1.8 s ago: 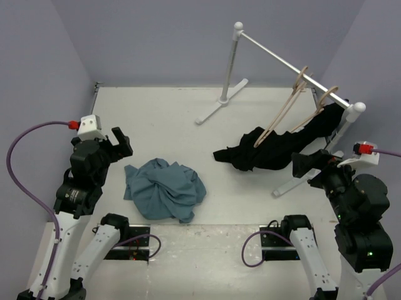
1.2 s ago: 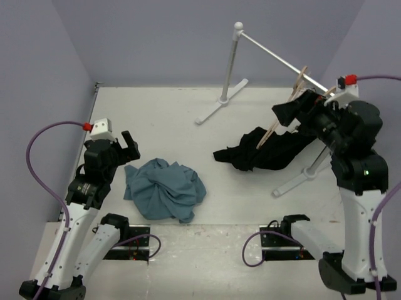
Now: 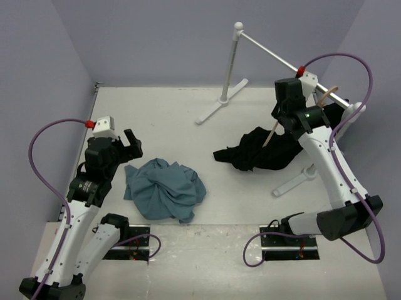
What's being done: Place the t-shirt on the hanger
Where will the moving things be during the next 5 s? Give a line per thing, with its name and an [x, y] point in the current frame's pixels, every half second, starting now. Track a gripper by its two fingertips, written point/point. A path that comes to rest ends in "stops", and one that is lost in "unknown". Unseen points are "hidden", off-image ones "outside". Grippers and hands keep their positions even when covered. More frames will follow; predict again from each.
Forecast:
blue t-shirt: [165, 190] [165, 190] [165, 187] [165, 163] [165, 139] [168, 140] [169, 154] [170, 169] stops
beige wooden hanger: [289, 107] [264, 113] [245, 118] [247, 117] [249, 115] [253, 113] [252, 114] [251, 115] [247, 120] [243, 124] [240, 125]
robot's left gripper: [116, 146]/[139, 142] [118, 146]/[141, 142] [138, 157]/[159, 153] [165, 166]/[165, 166] [171, 61]/[171, 61] [177, 79]/[177, 79] [156, 68]/[156, 68] [163, 109]/[163, 109] [134, 101]/[156, 97] [179, 149]/[201, 157] [176, 168]/[190, 180]
robot's right gripper: [282, 111]/[283, 111] [279, 98]/[280, 99] [238, 131]/[239, 131] [233, 133]/[234, 133] [252, 128]/[253, 128] [260, 127]/[261, 127] [261, 128]/[262, 128] [257, 127]/[259, 127] [253, 131]/[254, 131] [248, 133]/[249, 132] [248, 136]/[249, 136]

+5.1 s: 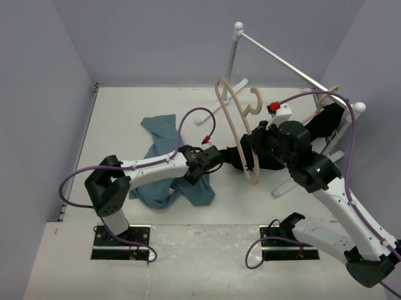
beige wooden hanger: [240, 126] [239, 128] [237, 151] [228, 187] [222, 193] [219, 189] [211, 180] [199, 163] [187, 152] [194, 146] [184, 144]
robot's left gripper: [174, 165]/[186, 176] [178, 167]/[180, 169] [180, 156]/[180, 156] [182, 149]/[182, 149] [181, 148]/[181, 148] [179, 146]/[179, 146] [176, 145]/[176, 145] [170, 138]/[170, 138] [172, 126]/[172, 126] [158, 109]/[158, 109] [163, 125]/[163, 125]
robot's right gripper: [248, 136]/[249, 136] [247, 137]/[248, 136] [252, 160]/[253, 160] [241, 195]/[241, 194] [235, 199]/[236, 199] [230, 195]/[231, 195] [217, 190]/[218, 190] [210, 160]/[211, 160] [191, 153]/[192, 153] [206, 149]/[207, 149] [192, 144]/[193, 144]

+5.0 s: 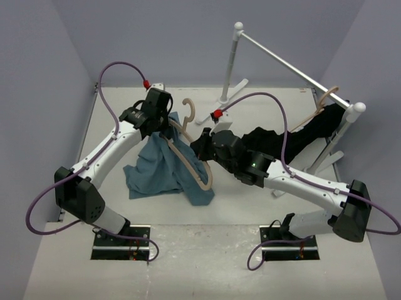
blue t-shirt: [166, 164] [165, 161] [164, 150] [166, 146] [170, 143] [179, 146] [180, 153] [178, 160] [176, 163] [174, 165] [171, 166]
beige wooden hanger: [184, 144] [182, 140] [178, 126] [184, 116] [195, 117] [214, 131] [216, 141] [213, 144] [210, 148] [197, 137] [190, 134]
robot's left gripper: [163, 125]/[163, 125] [167, 112]/[168, 112] [167, 107]/[167, 107] [180, 102]/[180, 102] [173, 106]/[183, 109] [165, 87]/[183, 110] [200, 90]/[199, 124] [203, 113]/[200, 142] [203, 139]/[203, 139] [192, 133]/[192, 134] [176, 136]/[177, 136]
robot's right gripper: [192, 144]/[193, 144] [186, 141]/[187, 141] [177, 123]/[178, 123] [191, 115]/[192, 115] [198, 116]/[199, 116] [231, 139]/[232, 138] [234, 147]/[234, 147] [231, 150]/[231, 149] [232, 149]/[232, 148] [250, 150]/[268, 136] [198, 161]/[208, 157]

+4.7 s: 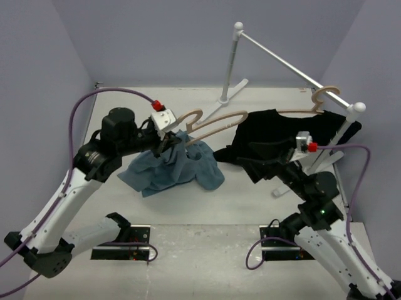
blue t-shirt: [172, 166] [171, 166] [170, 167] [169, 167] [169, 167] [170, 167] [176, 159] [182, 157] [188, 156] stops
beige wooden hanger: [191, 134] [190, 133] [188, 133] [188, 133] [187, 133] [181, 131] [172, 130] [178, 129] [187, 128] [190, 134] [186, 133]
robot's left gripper: [181, 138]/[181, 139] [177, 136]/[177, 137] [177, 138]/[178, 138] [177, 138]/[178, 139] [177, 138]/[177, 138] [173, 136]/[173, 137] [153, 132]/[154, 132] [169, 140]/[169, 141] [182, 134]/[183, 135] [180, 141]/[181, 141] [172, 142]/[172, 142]
robot's right gripper: [238, 157]/[249, 143] [191, 152]/[200, 150] [190, 155]/[199, 154] [194, 154]/[204, 153] [192, 160]/[201, 159] [205, 156]/[205, 156] [231, 92]/[231, 92] [238, 92]/[238, 92] [208, 113]/[208, 113] [222, 109]/[222, 109] [226, 97]/[226, 97]

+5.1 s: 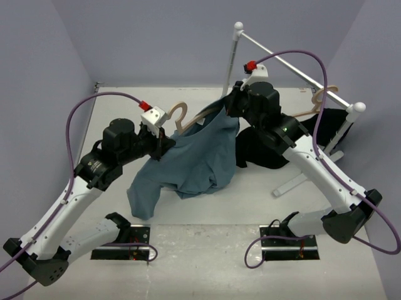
blue t-shirt: [187, 158] [191, 157] [195, 157] [201, 160] [211, 160] [218, 158] [215, 152] [201, 145] [199, 146] [205, 151] [204, 157]
beige wooden hanger: [185, 133] [192, 133] [199, 134] [208, 136] [218, 134] [225, 131] [225, 126] [221, 119] [212, 114] [206, 114] [202, 123]
robot's left gripper: [174, 141]/[175, 141] [184, 134]/[185, 134] [188, 136]/[188, 136] [202, 148]/[202, 149] [190, 122]/[201, 142] [141, 137]/[162, 141] [157, 133]/[158, 133] [118, 115]/[118, 115] [114, 112]/[130, 103] [155, 80]/[167, 97] [202, 110]/[202, 119]
robot's right gripper: [224, 98]/[224, 98] [207, 109]/[208, 109] [223, 114]/[231, 112] [215, 135]/[218, 116] [212, 123]/[212, 122] [234, 107]/[234, 106] [237, 105]/[237, 104] [241, 93]/[241, 93] [231, 90]/[231, 90] [207, 91]/[208, 91] [203, 103]/[203, 102]

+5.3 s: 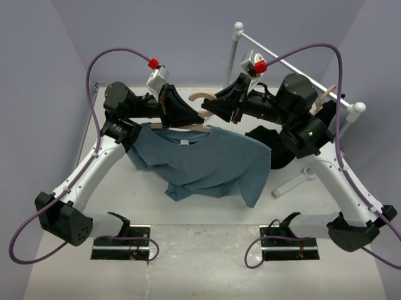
blue t-shirt: [203, 161] [198, 158] [196, 156] [195, 155] [192, 154] [193, 151] [206, 141] [218, 139] [225, 136] [229, 135] [227, 139]
beige wooden hanger: [200, 128] [198, 128] [195, 126] [192, 124] [189, 121] [193, 117] [223, 107] [254, 107] [272, 100] [279, 96] [277, 99]
robot's left gripper: [204, 118]/[204, 119] [203, 120]/[203, 121] [203, 117]/[203, 117] [195, 109]/[195, 109] [191, 104]/[191, 105] [193, 107]/[193, 107] [128, 52]/[150, 48] [85, 87]/[113, 78] [105, 104]/[131, 100] [120, 105]/[144, 105] [128, 110]/[150, 112]
robot's right gripper: [202, 105]/[204, 100] [228, 138]/[233, 122] [221, 148]/[221, 144] [226, 160]/[227, 151] [226, 138]/[232, 124] [210, 137]/[210, 136] [219, 129]/[220, 128] [249, 124]/[250, 124] [254, 99]/[255, 100] [267, 103]/[268, 103] [264, 104]/[265, 104]

